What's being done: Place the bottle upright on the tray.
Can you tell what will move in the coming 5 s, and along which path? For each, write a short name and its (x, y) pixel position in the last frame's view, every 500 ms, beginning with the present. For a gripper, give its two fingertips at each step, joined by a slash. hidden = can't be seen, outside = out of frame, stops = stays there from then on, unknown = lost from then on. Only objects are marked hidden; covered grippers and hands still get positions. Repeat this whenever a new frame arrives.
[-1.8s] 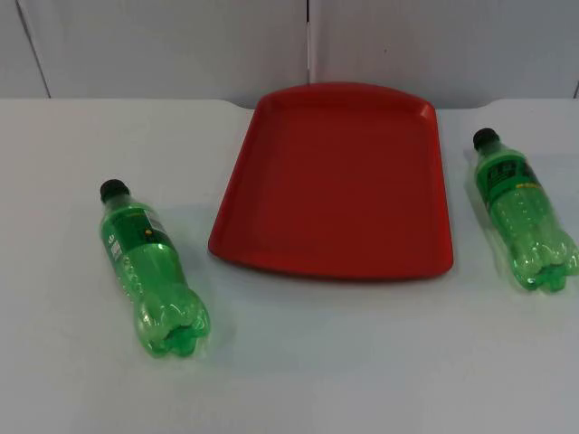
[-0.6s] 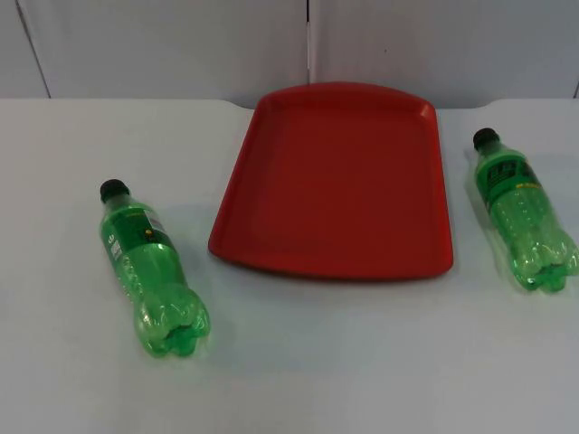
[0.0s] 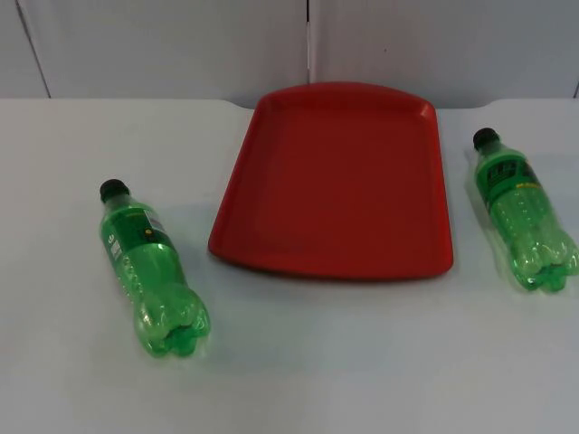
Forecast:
robot's left gripper: outside outside outside/(47, 79) (20, 136)/(109, 98) (53, 185)/(143, 157) (80, 221)/(169, 205) (97, 222)/(180, 198) (89, 245)/(171, 218) (99, 265)/(177, 237) (103, 275)/(180, 248) (122, 270)/(163, 256)

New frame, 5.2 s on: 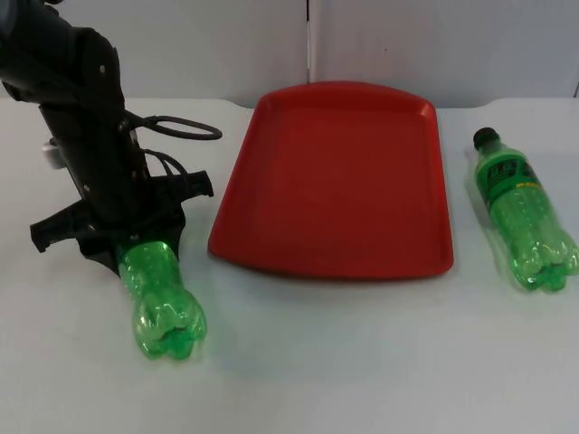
green plastic bottle: (149, 273) (161, 145) (200, 30) hidden (312, 40) (311, 57) (309, 79) (308, 88) stops
robot's left gripper: (128, 272)/(169, 258) (146, 142)/(186, 126) outside outside outside (309, 12)/(343, 25) (306, 42)/(339, 52) (304, 57)/(337, 66) (292, 56)/(352, 74) (291, 56)/(352, 74) (286, 63)/(348, 75)

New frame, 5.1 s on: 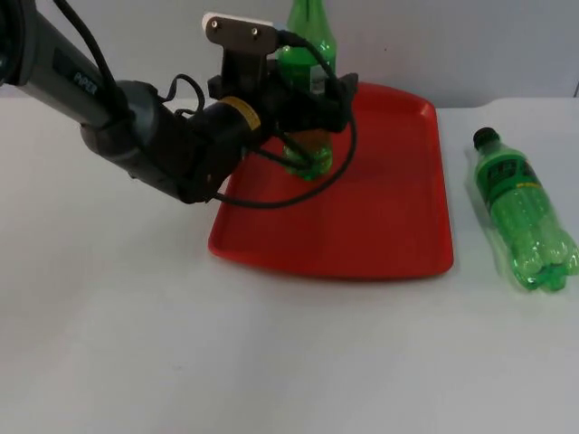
robot's left gripper: (285, 71)/(346, 82) (238, 99)/(304, 106) (196, 95)/(270, 101) (146, 17)/(236, 18) outside outside outside outside/(53, 7) outside outside outside

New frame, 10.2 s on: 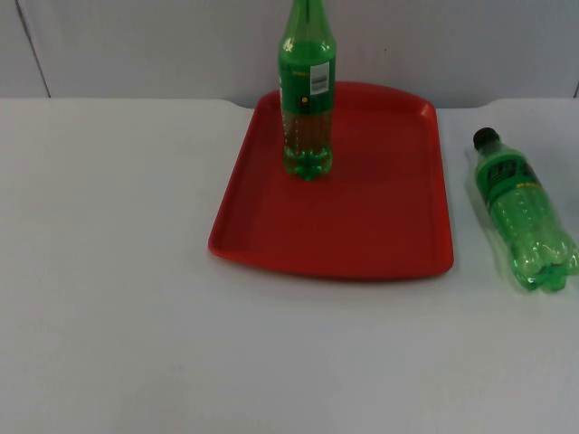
green plastic bottle: (523, 213) (523, 213) (523, 213) (523, 213) (523, 213) (523, 213) (523, 213) (523, 213) (533, 176) (545, 129) (562, 63)
robot's right gripper: outside (538, 81)/outside (505, 140)/outside (485, 164)/(556, 169) (470, 175)/(538, 181) (459, 193)/(527, 199) (472, 199)/(541, 201) (473, 198)/(543, 201) (493, 199)/(532, 202) (490, 184)/(528, 187) outside/(559, 1)

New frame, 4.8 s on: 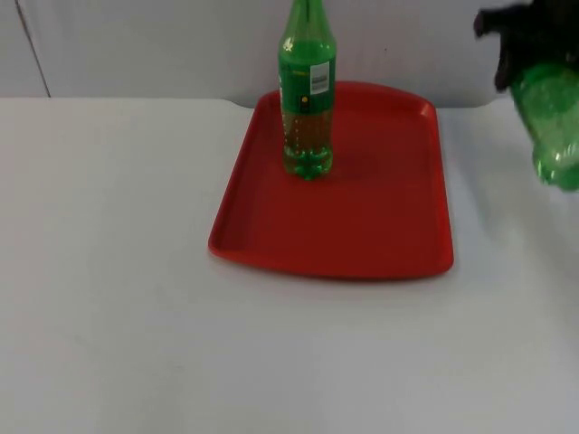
green plastic bottle: (552, 101) (576, 5) hidden (557, 24) (505, 40) (428, 94) (383, 102) (365, 110) (361, 124) (356, 129) (351, 134)
robot's right gripper: (501, 91)/(541, 93) outside outside outside outside (383, 61)/(414, 40) (347, 78)/(376, 57) (327, 100)/(354, 82) (327, 112)/(353, 95) (323, 110)/(358, 97) (315, 116)/(360, 99)

